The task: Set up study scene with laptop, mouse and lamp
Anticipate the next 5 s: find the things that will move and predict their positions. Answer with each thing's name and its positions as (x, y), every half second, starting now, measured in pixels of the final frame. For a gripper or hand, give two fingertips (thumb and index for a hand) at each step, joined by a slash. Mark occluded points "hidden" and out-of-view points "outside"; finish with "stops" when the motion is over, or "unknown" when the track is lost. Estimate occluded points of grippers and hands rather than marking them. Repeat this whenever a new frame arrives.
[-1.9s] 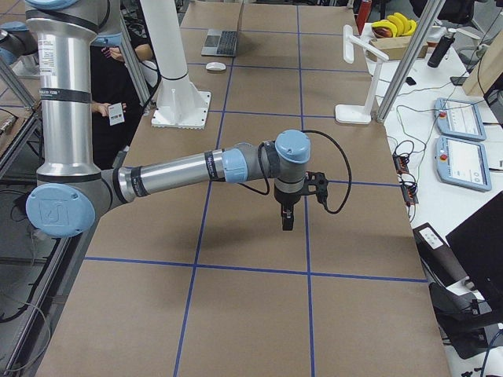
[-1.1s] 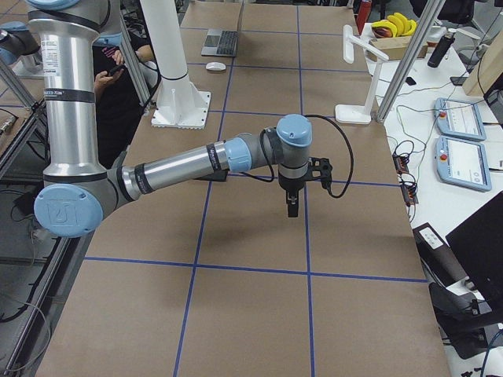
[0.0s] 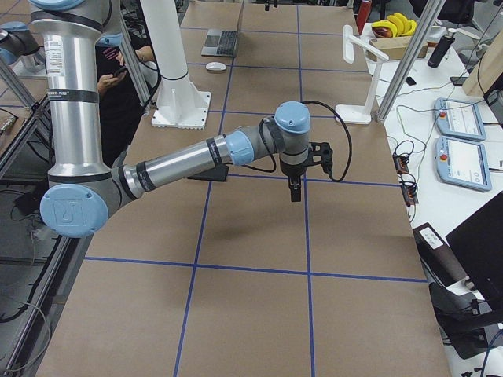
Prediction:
hand on the right: (119, 55)/(118, 62) (119, 55)/(119, 63) (120, 56)/(120, 64) (122, 60)/(122, 68) stops
robot's left gripper: (274, 6)/(266, 10) (261, 20)/(251, 21) (252, 28)/(239, 28) (250, 31)/(235, 30) (245, 28)/(230, 27) (242, 26)/(228, 25) (239, 24)/(225, 23) (242, 23)/(228, 21) (243, 23)/(229, 21) (246, 23)/(232, 21) (247, 25)/(234, 23)

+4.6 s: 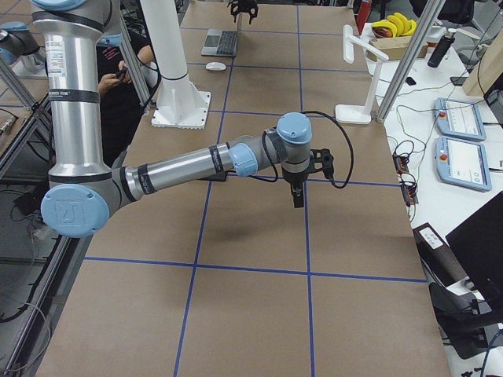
grey open laptop: (224, 40) (224, 40) (224, 40) (224, 40) (224, 41) (225, 42) (227, 44) (231, 45) (241, 46) (251, 46) (263, 50)
robot's left gripper: (247, 23)/(233, 22) (247, 25)/(234, 23) (246, 25)/(234, 23) (241, 25)/(238, 25) (240, 25)/(239, 25) (242, 27)/(241, 27) (243, 27)/(242, 27) (246, 25)/(245, 25) (251, 22)/(250, 22) (263, 22)/(263, 22) (276, 22)/(275, 22)

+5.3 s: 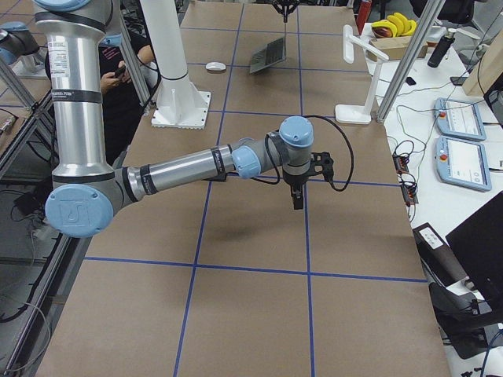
grey open laptop: (271, 52) (281, 60) (280, 66) (278, 72) (279, 75) (282, 77) (285, 79) (287, 80) (289, 81) stops
robot's left gripper: (283, 22)/(283, 22) (294, 28)/(293, 28) (292, 39)/(291, 39) (289, 45)/(288, 45) (294, 45)/(293, 45) (299, 50)/(298, 50) (300, 52)/(299, 52) (302, 52)/(301, 52) (304, 54)/(303, 55) (304, 55)/(303, 55) (301, 62)/(300, 62)

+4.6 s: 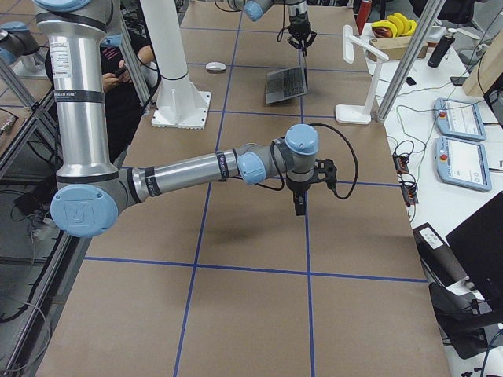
robot's left gripper: (303, 57)/(302, 57) (300, 63)/(299, 64) (301, 64)/(299, 64) (304, 62)/(296, 64) (304, 60)/(295, 63) (300, 53)/(289, 57) (294, 40)/(279, 44) (293, 21)/(279, 26) (292, 14)/(279, 20) (288, 13)/(276, 19) (286, 13)/(275, 19)
robot's right gripper: (296, 190)/(299, 213) (296, 190)/(299, 213) (296, 190)/(299, 213) (296, 190)/(299, 213) (298, 188)/(301, 212) (295, 172)/(299, 194) (278, 150)/(283, 172) (258, 144)/(260, 164) (245, 148)/(243, 169) (232, 155)/(230, 173) (222, 160)/(220, 175)

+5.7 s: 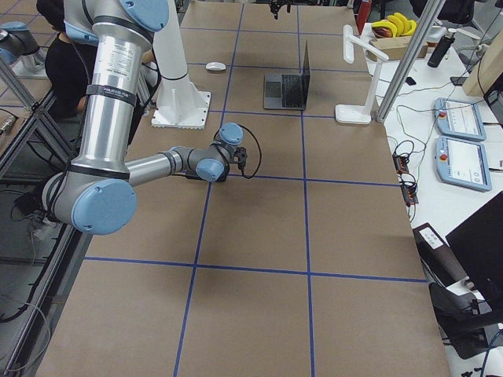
black mouse pad: (207, 171) (207, 171) (207, 171) (207, 171) (207, 171) (207, 171) (207, 171) (211, 169) (215, 166) (220, 162) (243, 143)
robot's right gripper: (211, 164)/(211, 178) (210, 169)/(209, 182) (209, 173)/(208, 180) (209, 174)/(208, 180) (209, 174)/(208, 181) (208, 174)/(208, 181) (207, 175)/(207, 181) (207, 177)/(207, 179) (211, 176)/(211, 176) (219, 164)/(219, 164) (245, 139)/(245, 139)

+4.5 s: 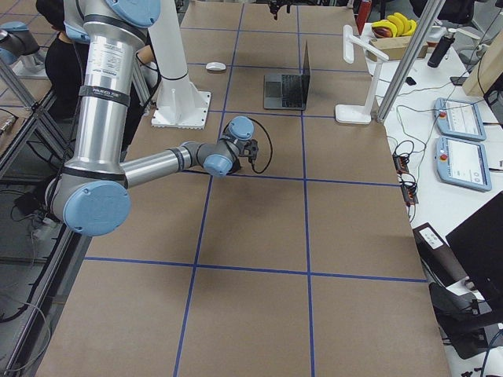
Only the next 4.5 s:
black mouse pad: (220, 163) (243, 143) (265, 125) (279, 115) (287, 111) (289, 115) (290, 119) (291, 128) stops
robot's right gripper: (219, 164)/(219, 164) (245, 139)/(245, 140) (267, 116)/(267, 117) (278, 106)/(278, 106) (288, 102)/(288, 103) (292, 100)/(292, 100) (291, 99)/(291, 100) (289, 96)/(293, 105) (285, 97)/(291, 111) (286, 99)/(293, 114)

